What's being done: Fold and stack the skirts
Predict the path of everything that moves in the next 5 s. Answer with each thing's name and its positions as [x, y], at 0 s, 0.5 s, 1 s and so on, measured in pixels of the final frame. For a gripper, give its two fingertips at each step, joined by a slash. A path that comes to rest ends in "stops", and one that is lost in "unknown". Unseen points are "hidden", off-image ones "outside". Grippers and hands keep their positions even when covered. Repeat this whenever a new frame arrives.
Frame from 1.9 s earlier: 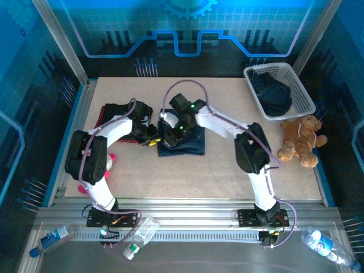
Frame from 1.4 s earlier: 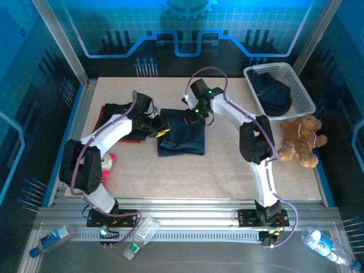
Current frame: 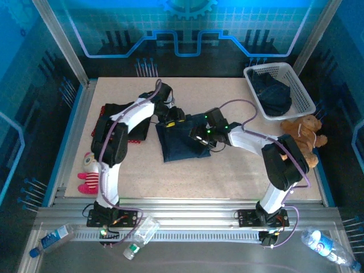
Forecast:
robot's left gripper: [174, 124]/[183, 121] [156, 124]/[171, 115] [156, 139]/[170, 128] [161, 131]/[174, 121] [168, 132]/[180, 121] [167, 131]/[179, 119] [167, 131]/[179, 119] [165, 133]/[178, 121] [170, 141]/[182, 129] [167, 141]/[180, 130] [167, 141]/[180, 130]
robot's right gripper: [192, 136]/[201, 140] [192, 123]/[201, 123] [194, 126]/[195, 126] [183, 114]/[183, 113] [182, 120]/[186, 119] [202, 138]/[208, 138] [199, 145]/[204, 144] [199, 146]/[199, 146] [201, 138]/[201, 137] [200, 142]/[217, 142] [186, 137]/[199, 150]

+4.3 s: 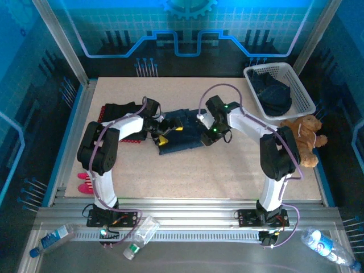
folded denim skirt: [182, 131] [182, 131] [182, 131] [184, 132] [187, 132] [189, 133] stops
robot's left gripper: [167, 141]/[180, 130] [167, 141]/[180, 130] [167, 141]/[179, 130] [169, 142]/[181, 130] [168, 143]/[181, 131] [169, 126]/[181, 115] [173, 121]/[184, 110] [158, 135]/[171, 128] [166, 139]/[172, 136] stops
robot's right gripper: [206, 143]/[212, 138] [190, 137]/[204, 148] [188, 137]/[197, 149] [194, 130]/[195, 130] [209, 142]/[216, 141] [203, 134]/[204, 134] [199, 143]/[200, 143] [199, 143]/[199, 143] [198, 144]/[199, 144] [193, 134]/[196, 135] [191, 127]/[193, 128]

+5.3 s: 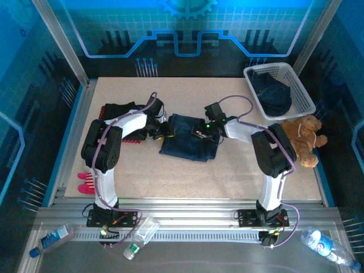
folded denim skirt: [192, 138] [192, 138] [192, 138] [191, 137] [191, 136] [191, 135] [190, 135] [166, 127] [142, 116] [137, 110] [132, 113]
robot's left gripper: [164, 138]/[172, 136] [159, 123]/[176, 117] [164, 127]/[179, 119] [165, 128]/[180, 119] [173, 133]/[187, 124] [162, 131]/[176, 128] [171, 133]/[171, 133] [146, 114]/[147, 115] [135, 101]/[135, 102] [135, 94]/[135, 94] [126, 96]/[126, 96]
robot's right gripper: [194, 132]/[198, 134] [199, 118]/[208, 117] [195, 124]/[201, 123] [196, 125]/[197, 125] [194, 120]/[195, 120] [196, 122]/[197, 122] [196, 121]/[197, 121] [201, 102]/[218, 106] [209, 102]/[225, 109] stops

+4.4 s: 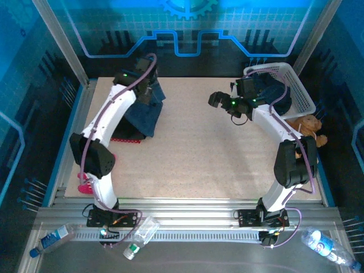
folded denim skirt: [138, 109] [133, 113] [128, 116] [123, 118] stops
denim skirt with buttons: [272, 94] [272, 94] [272, 94] [272, 94] [272, 94] [272, 94] [272, 94] [271, 93] [257, 85] [242, 77] [201, 97]
robot's left gripper: [137, 95]/[137, 96] [128, 96]/[129, 96] [110, 106]/[111, 106] [100, 115]/[105, 115] [80, 104]/[100, 99] [91, 123]/[103, 107] [88, 127]/[99, 109] [89, 129]/[100, 112] [95, 128]/[106, 112] [104, 121]/[116, 107] [113, 113]/[127, 101]
robot's right gripper: [211, 102]/[227, 109] [212, 101]/[227, 109] [212, 104]/[228, 112] [214, 105]/[230, 113] [234, 99]/[253, 106] [269, 98]/[286, 109] [266, 91]/[283, 98] [269, 95]/[275, 99] [280, 74]/[281, 74] [239, 48]/[240, 48] [208, 63]/[208, 63]

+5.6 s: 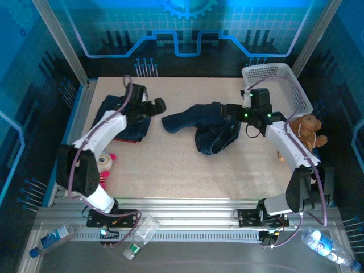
denim skirt with buttons: [207, 125] [207, 126] [204, 122] [198, 117] [194, 118] [191, 120] [192, 122] [192, 122] [193, 124] [196, 127] [194, 127]
robot's left gripper: [145, 115]/[162, 108] [168, 126]/[184, 121] [174, 129]/[175, 129] [161, 97]/[161, 97] [153, 95]/[154, 94] [169, 95]/[187, 93] [139, 114]/[157, 107] [138, 128]/[156, 120] [139, 135]/[156, 127] [138, 152]/[153, 142] [145, 158]/[154, 151]
robot's right gripper: [225, 111]/[243, 112] [222, 129]/[237, 137] [229, 140]/[229, 140] [236, 123]/[236, 124] [234, 126]/[235, 126] [229, 126]/[240, 132] [224, 138]/[237, 143] [225, 149]/[231, 152] [231, 153]/[231, 153] [234, 158]/[235, 159] [234, 158]/[235, 159]

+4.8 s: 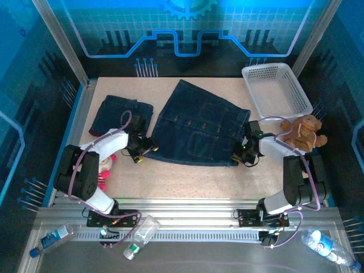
robot's left gripper: [143, 158]/[154, 150] [149, 158]/[151, 157] [147, 165]/[149, 164] [144, 172]/[157, 161] [143, 133]/[160, 124] [146, 131]/[163, 123] [149, 129]/[165, 123] [153, 130]/[165, 126] [156, 128]/[163, 126] [158, 125]/[158, 124] [157, 115]/[158, 115]
robot's right gripper: [234, 158]/[235, 159] [233, 157]/[235, 157] [231, 147]/[233, 147] [238, 153]/[245, 156] [231, 133]/[238, 136] [230, 134]/[237, 137] [234, 135]/[234, 135] [239, 138]/[239, 138] [239, 137]/[239, 138] [239, 134]/[239, 134] [242, 129]/[242, 129]

